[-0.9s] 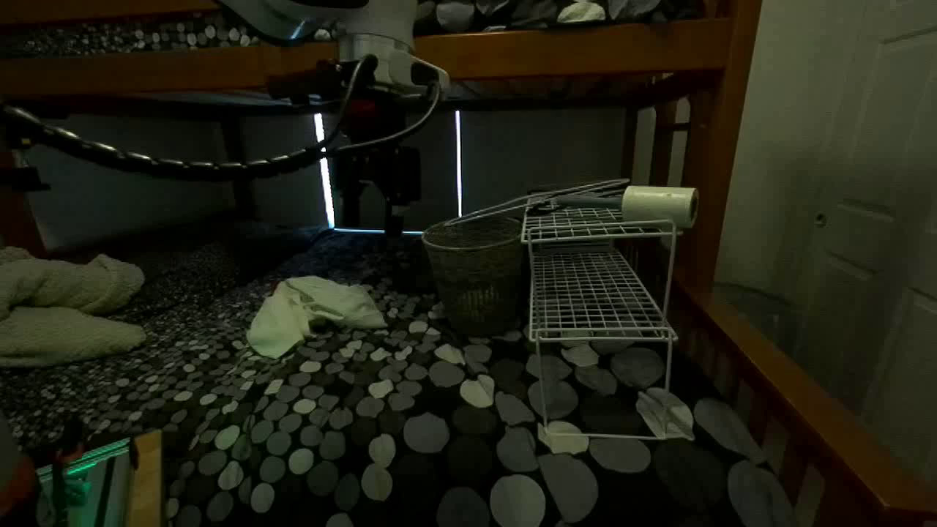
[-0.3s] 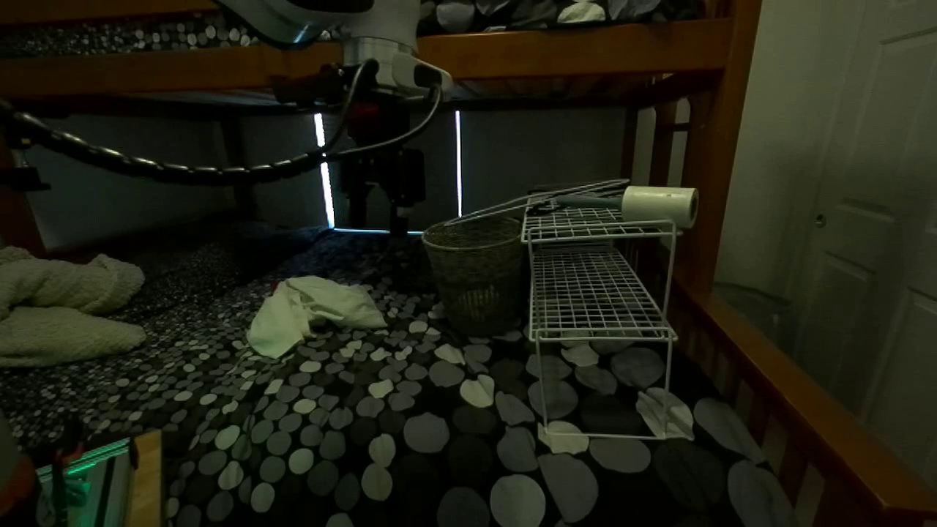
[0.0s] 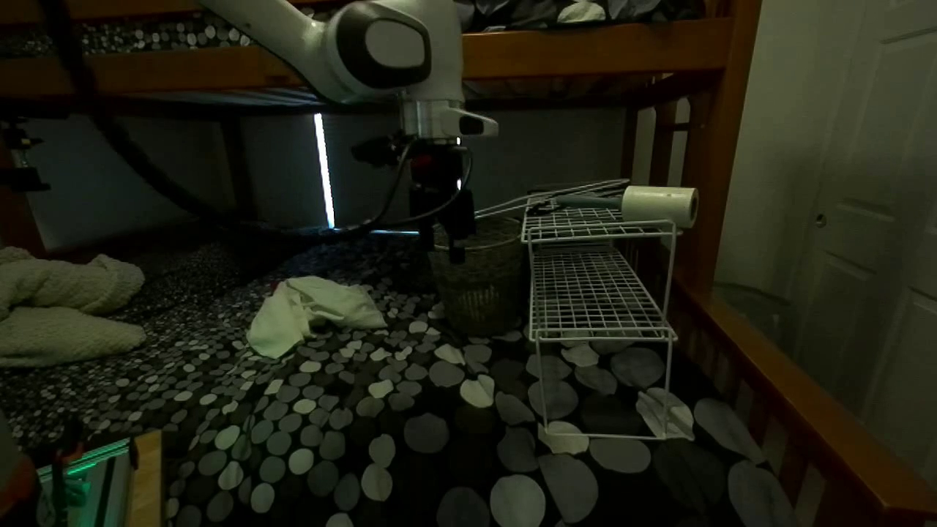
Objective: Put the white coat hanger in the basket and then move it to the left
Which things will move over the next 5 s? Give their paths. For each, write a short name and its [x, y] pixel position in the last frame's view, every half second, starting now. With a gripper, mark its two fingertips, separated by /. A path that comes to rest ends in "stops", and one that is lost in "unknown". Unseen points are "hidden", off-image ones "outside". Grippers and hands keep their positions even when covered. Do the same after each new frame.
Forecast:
white coat hanger: [536, 201] [536, 201] [536, 201] [541, 201] [542, 201] [536, 202] [514, 218] [493, 235] [473, 254] [447, 251] [392, 228]
woven basket: [477, 274] [477, 274] [477, 274] [477, 274] [477, 274] [477, 274] [476, 274] [474, 274] [469, 273] [442, 266] [376, 258]
gripper: [456, 261]/[427, 250] [489, 275]/[461, 264] [516, 257]/[496, 244] [527, 227]/[508, 214] [528, 225]/[509, 212] [508, 239]/[495, 223] [482, 261]/[475, 238] [463, 286]/[463, 268] [461, 275]/[461, 271] [439, 264]/[438, 260] [408, 247]/[406, 243]

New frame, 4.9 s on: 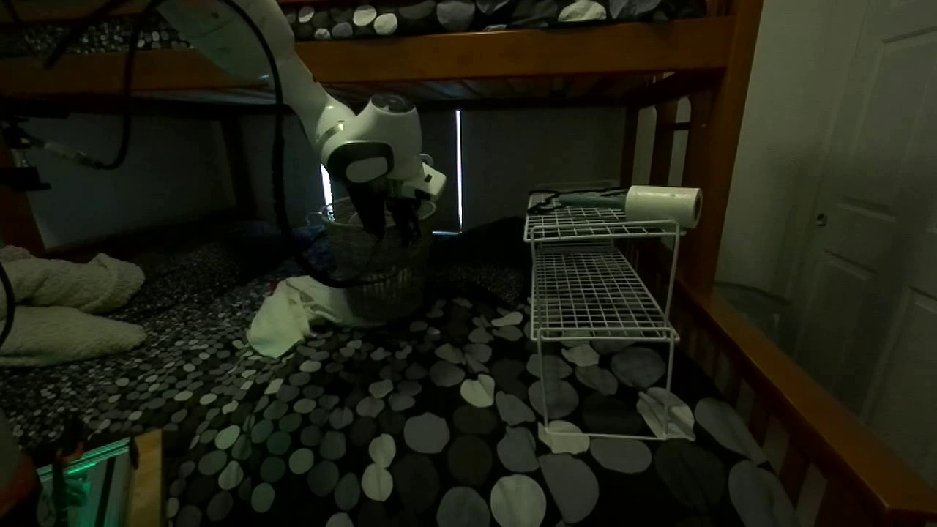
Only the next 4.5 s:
white coat hanger: [394, 227] [381, 234] [368, 241] [343, 247] [277, 258] [238, 281] [244, 292] [257, 296] stops
woven basket: [378, 258] [365, 264] [353, 270] [328, 275] [259, 285] [218, 314] [228, 324] [247, 326] stops
gripper: [409, 246]/[407, 242] [419, 234]/[417, 231] [418, 214]/[415, 212] [376, 235]/[372, 233] [322, 245]/[317, 241] [299, 272]/[292, 270] [306, 281]/[300, 278] [325, 277]/[319, 276] [347, 273]/[322, 266] [358, 231]/[315, 219]

